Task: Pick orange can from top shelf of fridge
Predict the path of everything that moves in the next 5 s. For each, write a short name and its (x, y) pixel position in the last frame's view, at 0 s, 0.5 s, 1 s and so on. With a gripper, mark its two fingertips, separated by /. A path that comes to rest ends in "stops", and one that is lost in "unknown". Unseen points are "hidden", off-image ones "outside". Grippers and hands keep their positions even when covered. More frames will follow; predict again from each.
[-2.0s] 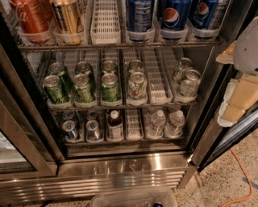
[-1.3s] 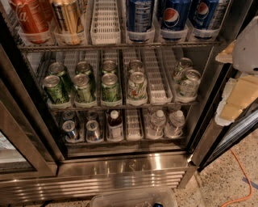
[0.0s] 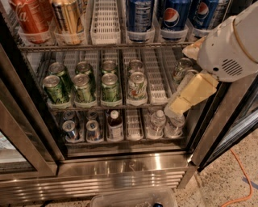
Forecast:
robot gripper: (169, 113)/(183, 51) (153, 115)/(177, 58) (130, 112)/(163, 60) (114, 100)/(153, 51) (97, 89)/(141, 43) (80, 80)/(129, 35) (74, 77)/(124, 32) (50, 76)/(104, 34) (36, 70)/(93, 30) (30, 63)/(89, 26) (31, 58)/(91, 23)

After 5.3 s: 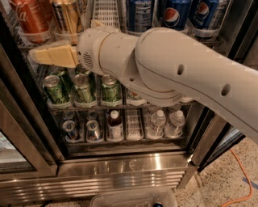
robot gripper: (31, 54)/(93, 21) (28, 48)/(92, 18) (23, 47)/(89, 18) (22, 39)/(81, 15) (23, 37)/(80, 14) (31, 39)/(81, 16) (37, 39)/(83, 17) (41, 37)/(86, 16) (42, 35)/(87, 15) (43, 34)/(87, 15) (43, 31)/(86, 14)

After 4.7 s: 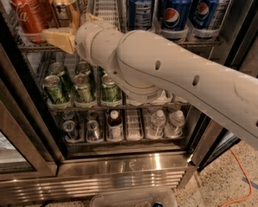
orange can: (67, 20) (67, 20) (68, 20) (68, 20) (69, 19) (68, 20) (67, 20) (66, 17) (66, 10) (66, 4) (68, 1)
robot gripper: (44, 34)/(87, 15) (43, 30)/(86, 13) (45, 27)/(84, 12) (48, 25)/(82, 12) (52, 22)/(79, 12) (51, 22)/(79, 12) (50, 22)/(77, 12) (49, 19)/(76, 9) (47, 13)/(75, 4) (47, 6)/(75, 0) (49, 2)/(76, 0)

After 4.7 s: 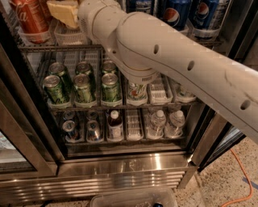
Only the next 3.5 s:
orange can: (67, 2) (68, 1) (68, 1) (67, 4) (66, 10) (66, 16) (66, 21) (65, 25)
robot gripper: (48, 4)/(75, 0) (49, 1)/(76, 0) (49, 0)/(76, 0) (48, 2)/(75, 0) (47, 8)/(74, 0) (48, 15)/(73, 2) (48, 22)/(74, 8) (48, 27)/(74, 13)

